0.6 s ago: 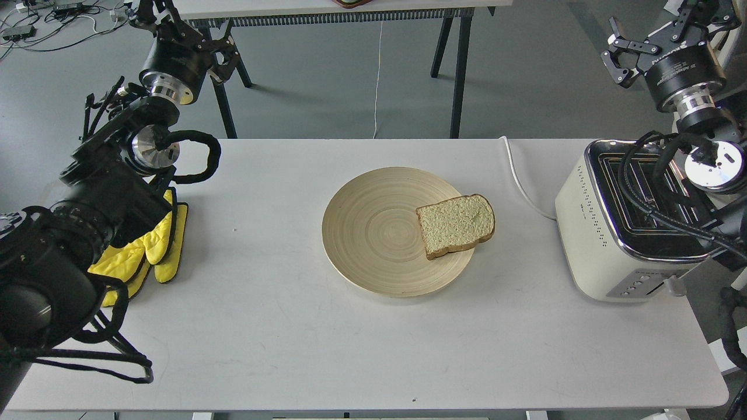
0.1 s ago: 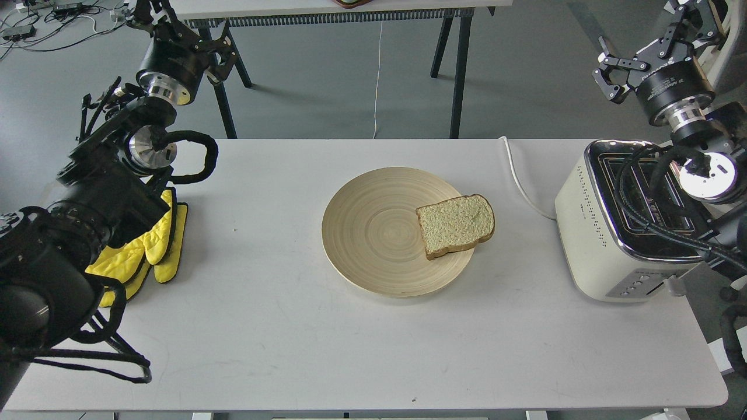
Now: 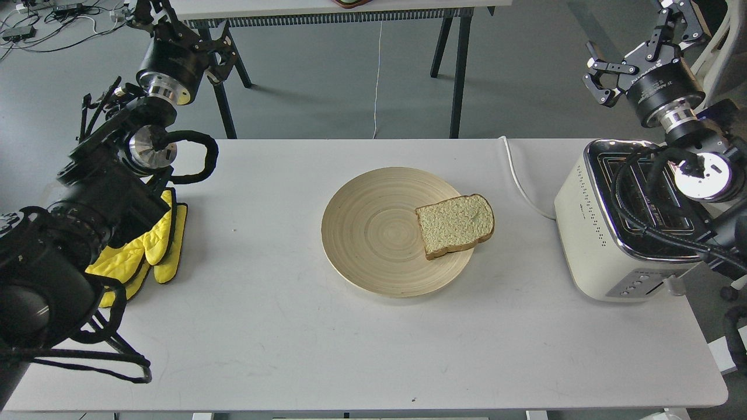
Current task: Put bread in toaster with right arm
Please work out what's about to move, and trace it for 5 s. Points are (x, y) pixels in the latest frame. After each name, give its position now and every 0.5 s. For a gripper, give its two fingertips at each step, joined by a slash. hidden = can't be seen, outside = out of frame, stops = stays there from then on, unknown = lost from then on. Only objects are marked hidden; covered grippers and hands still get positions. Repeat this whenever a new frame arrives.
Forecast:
slice of bread: (455, 225) (455, 225) (455, 225) (454, 225) (452, 226) (451, 225) (451, 225) (455, 217) (460, 207) (493, 176) (578, 161)
right gripper: (589, 43)/(661, 2) (543, 100)/(590, 78) (496, 158)/(520, 153) (462, 197)/(468, 207) (462, 191)/(467, 201) (480, 198)/(481, 208) (474, 208)/(477, 218) (478, 202)/(481, 211) (485, 192)/(487, 201) (520, 159)/(523, 168) (609, 142)/(612, 153)

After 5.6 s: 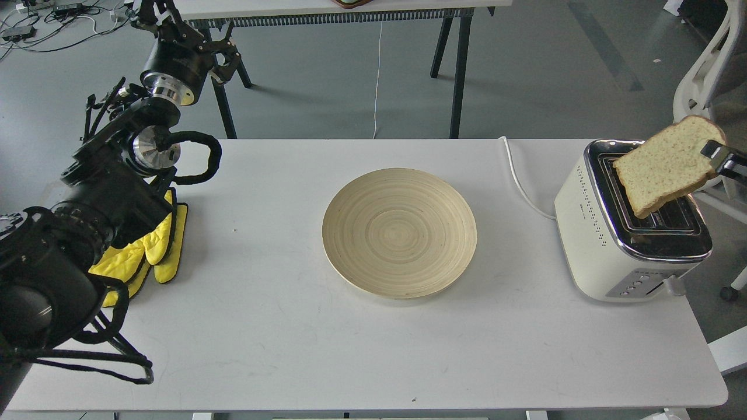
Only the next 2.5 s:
slice of bread: (669, 166) (664, 170) (649, 179) (627, 190) stops
right gripper: (704, 146)/(707, 157) (696, 151)/(699, 162) (670, 133)/(672, 143) (608, 70)/(623, 66) (568, 17)/(626, 0) (582, 2)/(665, 0)

